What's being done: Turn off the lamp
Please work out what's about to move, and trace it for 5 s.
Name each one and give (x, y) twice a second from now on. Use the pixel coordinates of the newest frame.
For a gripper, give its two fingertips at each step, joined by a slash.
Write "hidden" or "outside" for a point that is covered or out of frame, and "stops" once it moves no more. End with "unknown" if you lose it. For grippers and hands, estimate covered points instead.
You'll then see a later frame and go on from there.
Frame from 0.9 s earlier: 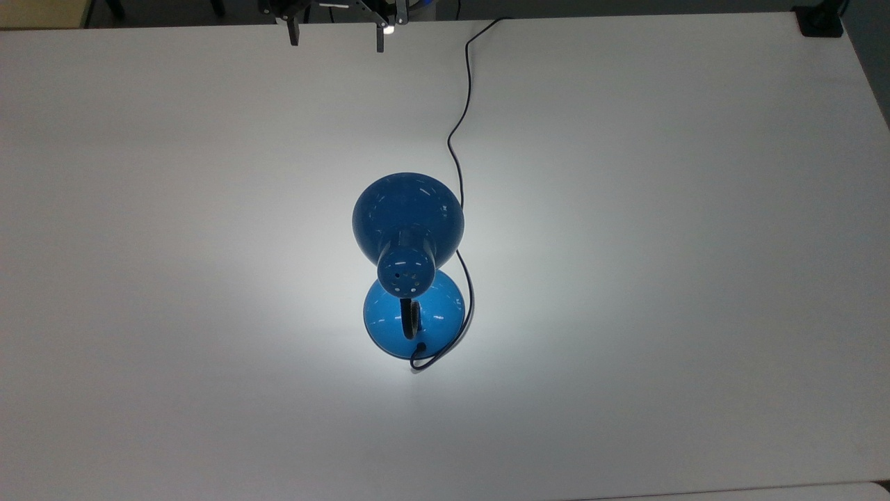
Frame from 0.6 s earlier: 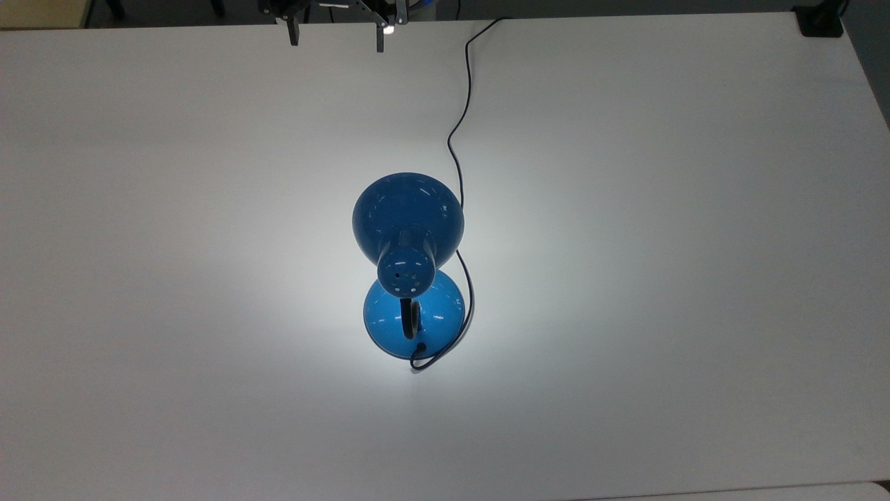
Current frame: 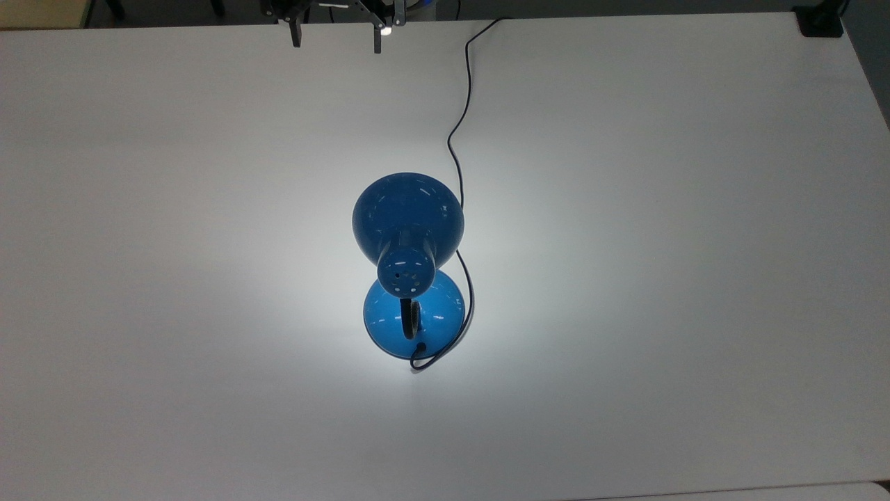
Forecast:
black robot gripper: (296, 46)/(377, 52) (323, 53)/(351, 56) (335, 78)/(343, 80) (367, 165)/(374, 166) (396, 247)/(401, 247) (402, 271)/(408, 271) (406, 279)/(412, 279) (408, 283)/(414, 283) (407, 275)/(413, 275) (391, 196)/(397, 196) (368, 107)/(380, 107)

